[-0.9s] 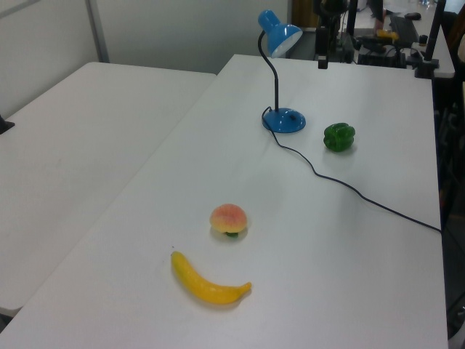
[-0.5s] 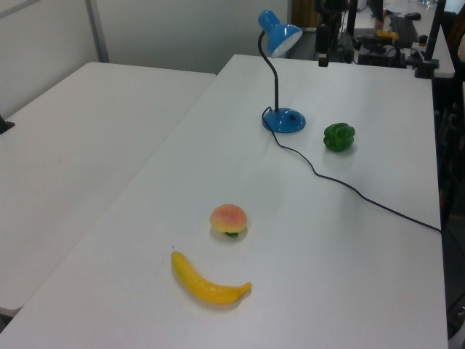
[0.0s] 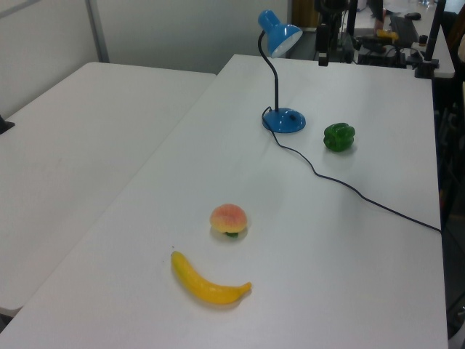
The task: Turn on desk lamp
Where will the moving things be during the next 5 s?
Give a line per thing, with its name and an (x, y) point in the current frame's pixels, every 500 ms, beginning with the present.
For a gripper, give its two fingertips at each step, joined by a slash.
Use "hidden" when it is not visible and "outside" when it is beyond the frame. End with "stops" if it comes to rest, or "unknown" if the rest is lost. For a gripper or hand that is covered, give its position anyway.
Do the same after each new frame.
gripper: (332, 50)/(323, 65) (332, 50)/(324, 65) (329, 62)/(328, 64) (332, 68)/(332, 68) (334, 92)/(334, 92) (326, 113)/(326, 114) (314, 123)/(314, 123) (305, 117)/(305, 117) (296, 113)/(296, 114) (293, 115)/(293, 115) (291, 114)/(290, 115)

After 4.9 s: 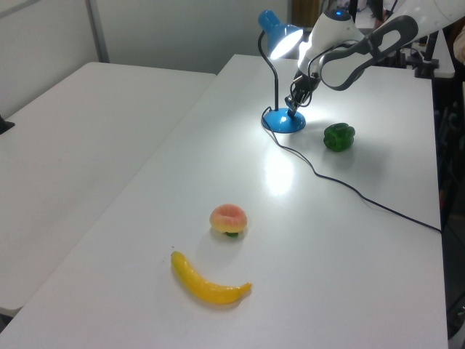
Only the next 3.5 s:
gripper: (291, 114)/(290, 114) (290, 114)/(290, 115) (295, 113)/(295, 113) (306, 111)/(306, 111) (320, 93)/(320, 93) (329, 73)/(329, 74) (340, 58)/(338, 68) (341, 46)/(337, 61)

